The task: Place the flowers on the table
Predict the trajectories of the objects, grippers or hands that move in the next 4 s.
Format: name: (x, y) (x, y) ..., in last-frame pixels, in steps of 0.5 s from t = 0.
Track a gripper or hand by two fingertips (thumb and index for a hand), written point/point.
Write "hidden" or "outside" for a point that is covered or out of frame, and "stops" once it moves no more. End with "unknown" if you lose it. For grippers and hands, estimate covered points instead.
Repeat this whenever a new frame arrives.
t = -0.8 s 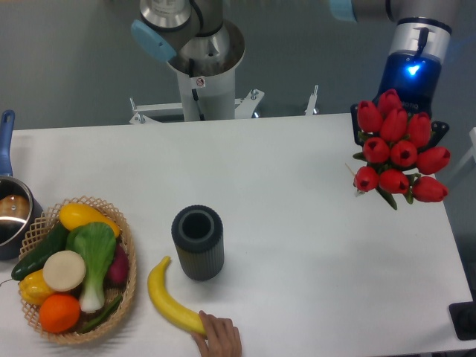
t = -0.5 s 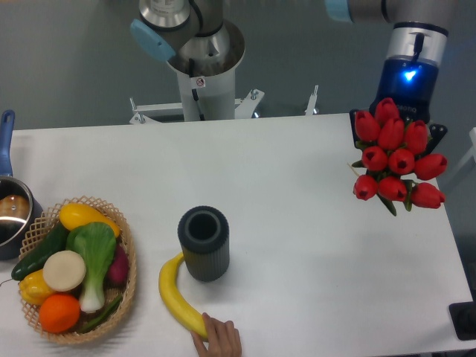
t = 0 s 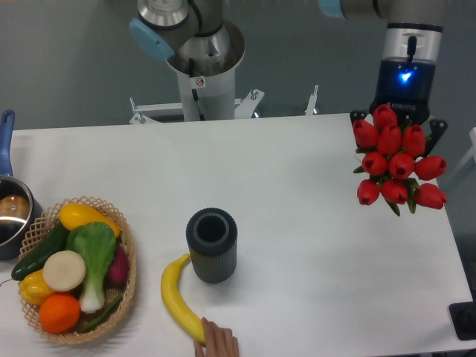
red tulip bouquet: (397, 161) (377, 187) (363, 210) (348, 234) (340, 251) (339, 263) (339, 268) stops
dark ribbed vase: (212, 245) (212, 245) (216, 236) (220, 227) stops
yellow banana: (178, 304) (174, 307) (173, 302) (172, 297) (162, 307) (158, 312) stops
human hand: (195, 341)/(203, 318) (189, 351)/(195, 327) (181, 344)/(189, 322) (172, 337)/(184, 316) (170, 349)/(178, 328) outside outside outside outside
gripper: (400, 179)/(371, 175) (388, 190)/(362, 186) (381, 214)/(357, 209) (369, 229)/(348, 221) (362, 238)/(343, 230) (361, 250)/(343, 241) (365, 255)/(341, 244) (406, 236)/(362, 223) (420, 189)/(372, 176)

